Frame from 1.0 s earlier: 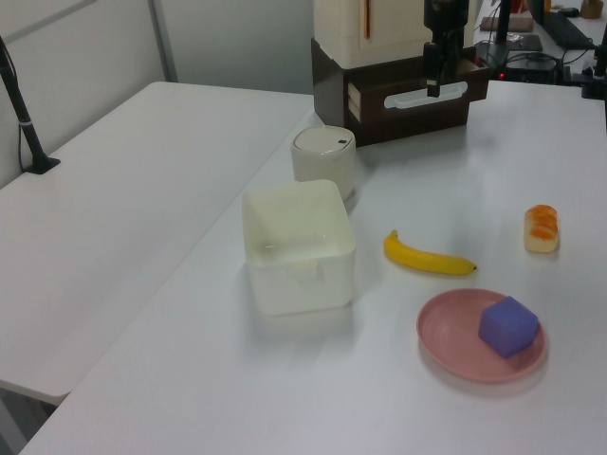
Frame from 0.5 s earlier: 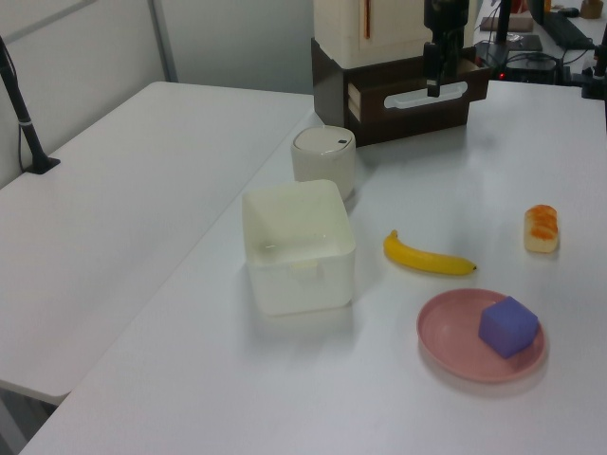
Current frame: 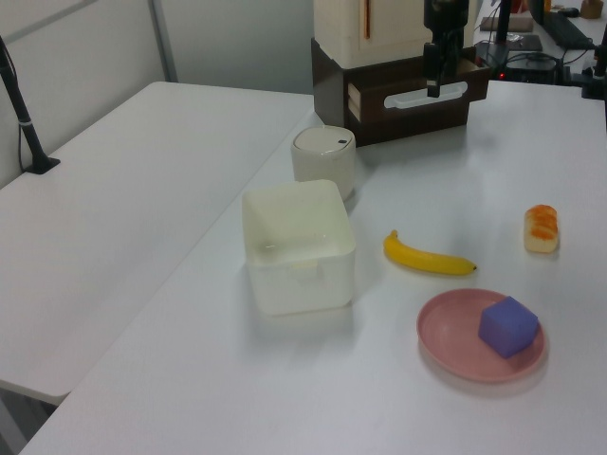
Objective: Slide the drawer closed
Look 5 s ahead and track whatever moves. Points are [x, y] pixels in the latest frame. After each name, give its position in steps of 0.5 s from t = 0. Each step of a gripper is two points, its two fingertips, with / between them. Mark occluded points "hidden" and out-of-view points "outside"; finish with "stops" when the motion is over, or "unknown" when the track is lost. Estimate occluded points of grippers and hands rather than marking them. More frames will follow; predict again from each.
gripper: [449, 76]/[433, 95] [449, 76]/[433, 95] [449, 76]/[433, 95] [447, 80]/[435, 96] [441, 92]/[441, 92] [442, 89]/[442, 89] [441, 103]/[440, 103] [436, 115]/[435, 115] [433, 115]/[433, 115] [430, 110]/[430, 110] [424, 101]/[423, 101]

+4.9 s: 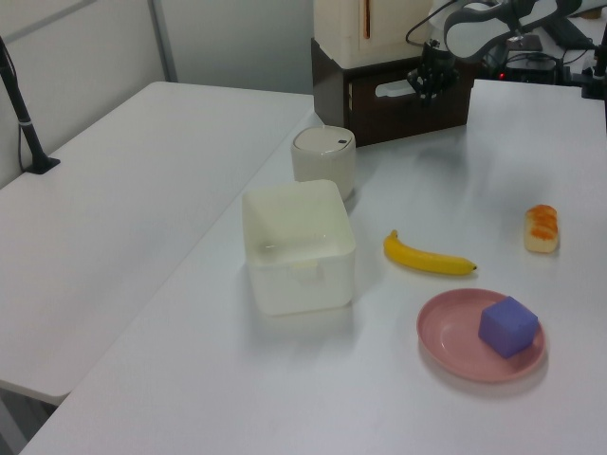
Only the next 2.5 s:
gripper: [426, 103]/[425, 103] [418, 98]/[418, 98] [418, 107]/[418, 107] [420, 109]/[420, 109] [418, 102]/[417, 102] [436, 88]/[430, 93]

